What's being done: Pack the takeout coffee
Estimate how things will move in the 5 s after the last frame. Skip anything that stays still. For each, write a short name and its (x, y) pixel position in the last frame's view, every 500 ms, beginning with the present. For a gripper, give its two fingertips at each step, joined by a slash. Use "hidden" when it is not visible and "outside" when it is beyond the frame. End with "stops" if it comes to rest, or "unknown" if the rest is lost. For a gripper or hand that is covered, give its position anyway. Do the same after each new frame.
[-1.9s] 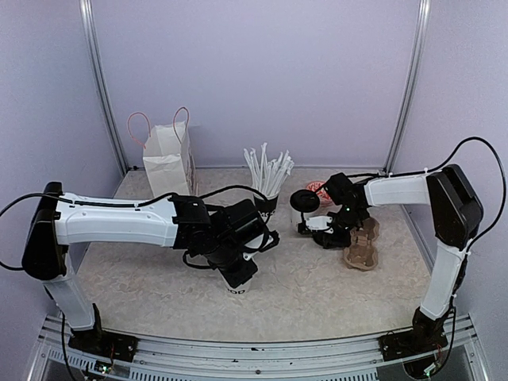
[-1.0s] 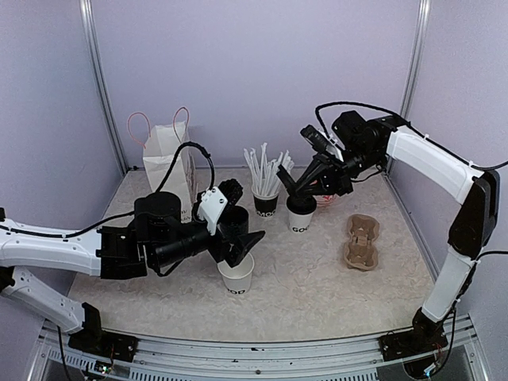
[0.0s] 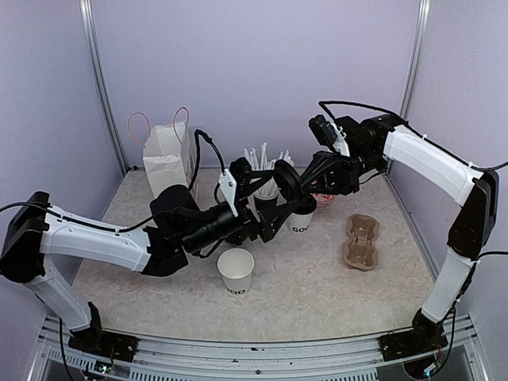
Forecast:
black cup lid: (287, 179) (289, 178) (277, 172) (241, 201) (223, 247) (228, 252) (231, 259) (236, 259) (238, 258) (240, 259) (243, 258)
robot's left gripper: (272, 174)/(296, 203) (279, 171)/(299, 194) (264, 166)/(283, 187) (228, 193)/(246, 211) (212, 236)/(228, 254) (221, 242)/(236, 260) (222, 248)/(237, 265) (227, 250)/(242, 267) (230, 248)/(245, 265) (230, 250)/(245, 267) (236, 246)/(252, 263)
robot's right gripper: (301, 189)/(297, 188) (301, 187)/(297, 186) (307, 193)/(294, 187) (301, 208)/(296, 198) (282, 232)/(279, 221) (281, 239)/(279, 228) (281, 243)/(279, 232) (281, 244)/(279, 233) (282, 246)/(280, 236) (283, 248)/(281, 237) (284, 251)/(282, 241)

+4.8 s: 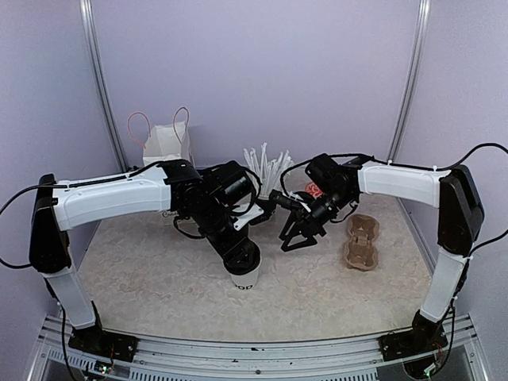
robot's left gripper: (233, 248)/(249, 265) (237, 245)/(256, 264) (234, 238)/(258, 261) (204, 228)/(229, 235) (223, 238)/(239, 239) (228, 248)/(238, 248) (231, 248)/(239, 249) (234, 244)/(242, 244) (231, 240)/(249, 243) (211, 242)/(231, 241) (209, 263)/(224, 261)
robot's right gripper: (283, 250)/(281, 239) (284, 251)/(282, 241) (282, 250)/(281, 240) (275, 256)/(276, 250) (263, 256)/(265, 252) (261, 258)/(264, 256) (261, 261)/(263, 260) (260, 262)/(261, 263) (258, 278)/(258, 276) (265, 285)/(264, 279) (264, 245)/(266, 241)

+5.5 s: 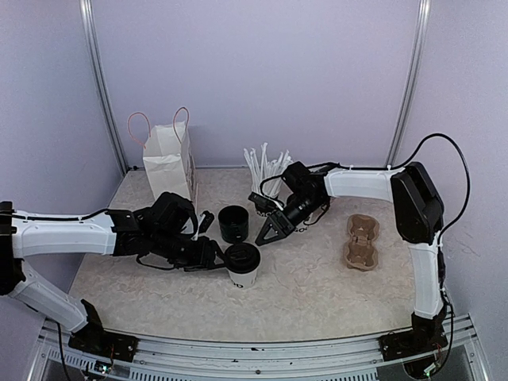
white paper cup: (242, 267) (244, 267) (244, 266) (242, 278) (241, 284) (241, 283) (240, 283) (240, 283) (283, 254) (323, 227) (338, 217)
black cup lid: (242, 256) (244, 256) (244, 256) (242, 268) (241, 274) (241, 274) (240, 273) (239, 273) (283, 242) (325, 214) (339, 205)
robot's left gripper: (214, 265)/(228, 264) (216, 267)/(230, 266) (218, 267)/(231, 268) (217, 242)/(235, 245) (195, 213)/(222, 219) (182, 184)/(214, 187) (178, 189)/(210, 191) (177, 190)/(209, 192) (183, 193)/(215, 196) (213, 193)/(238, 200) (213, 200)/(238, 207)
robot's right gripper: (257, 244)/(261, 243) (254, 247)/(257, 246) (255, 249)/(257, 248) (260, 245)/(264, 240) (270, 236)/(268, 223) (252, 270)/(243, 242) (247, 283)/(238, 257) (245, 282)/(238, 259) (279, 254)/(278, 234) (330, 215)/(336, 200) (341, 206)/(350, 195)

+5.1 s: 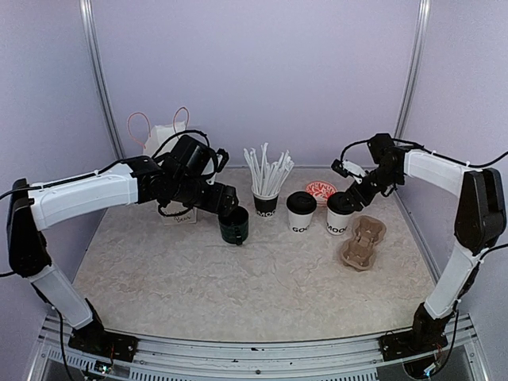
white paper bag with orange handles: (171, 175) (171, 175) (171, 175) (171, 175) (171, 175) (165, 166) (149, 137) (204, 186) (236, 252) (237, 264) (237, 264)
brown cardboard cup carrier: (363, 243) (363, 243) (363, 243) (363, 243) (363, 243) (363, 243) (363, 243) (363, 243) (363, 243) (364, 244) (378, 246)
robot's left gripper: (211, 196)/(236, 203) (167, 133)/(199, 134) (104, 137)/(129, 128) (119, 150)/(140, 141) (140, 141)/(152, 137) (150, 143)/(150, 142) (132, 100)/(133, 100) (184, 139)/(184, 139) (231, 208)/(232, 209) (240, 220)/(240, 220) (241, 219)/(241, 219)
robot's right gripper: (340, 207)/(350, 196) (337, 205)/(349, 193) (342, 188)/(354, 176) (342, 195)/(353, 184) (341, 201)/(352, 189) (342, 199)/(353, 188) (349, 209)/(364, 192) (356, 241)/(359, 232) (354, 248)/(355, 243) (359, 262)/(360, 259) (385, 260)/(386, 258)

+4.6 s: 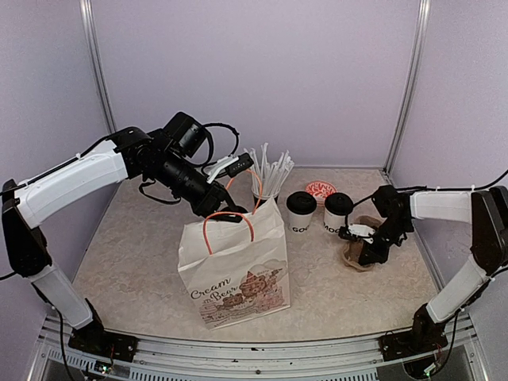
white paper bag with orange handles: (237, 264) (237, 264) (237, 264) (244, 257) stops
brown cardboard cup carrier: (364, 244) (380, 246) (379, 246) (379, 246) (379, 246) (379, 246) (379, 245) (382, 243) (347, 198) (290, 164) (252, 179)
robot's left gripper: (240, 220)/(240, 220) (241, 219)/(242, 219) (243, 218)/(243, 219) (246, 214)/(247, 215) (246, 213)/(247, 214) (245, 212)/(246, 214) (245, 213)/(246, 215) (244, 212)/(247, 215) (238, 205)/(244, 212) (230, 194)/(235, 199) (230, 200)/(232, 201)
robot's right gripper: (360, 263)/(361, 260) (387, 259)/(389, 257) (386, 247)/(390, 237) (381, 238)/(381, 226) (375, 246)/(372, 234) (378, 252)/(375, 240) (377, 250)/(376, 242) (380, 246)/(379, 240) (351, 198)/(349, 189) (296, 165)/(291, 153) (260, 185)/(252, 175)

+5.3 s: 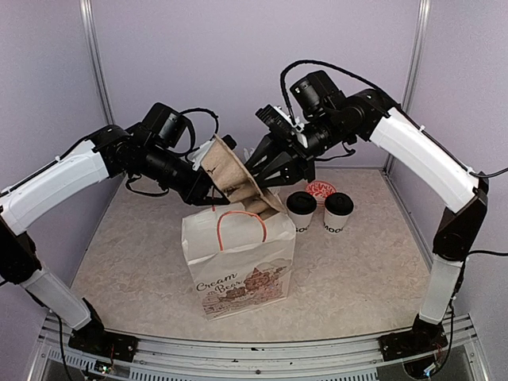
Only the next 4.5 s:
white paper bag with orange handles: (240, 256) (234, 255) (234, 255) (233, 255) (239, 254) (248, 253) (260, 252) (273, 252) (281, 257) (284, 262)
brown cardboard cup carrier: (241, 180) (233, 195) (229, 204) (228, 217) (234, 228) (242, 235) (253, 241) (265, 246) (272, 251) hidden
robot's left gripper: (229, 201)/(229, 201) (226, 198)/(226, 198) (225, 197)/(225, 197) (216, 190)/(224, 195) (185, 159)/(199, 166) (178, 157)/(194, 162) (180, 165)/(196, 170) (176, 172)/(192, 177) (178, 172)/(193, 177) (178, 175)/(193, 180)
robot's right gripper: (249, 187)/(242, 177) (241, 197)/(235, 189) (233, 205)/(228, 197) (232, 216)/(229, 208) (239, 229)/(236, 221) (245, 245)/(243, 236) (258, 245)/(254, 236) (270, 254)/(267, 245) (280, 266)/(276, 258) (280, 277)/(275, 268)

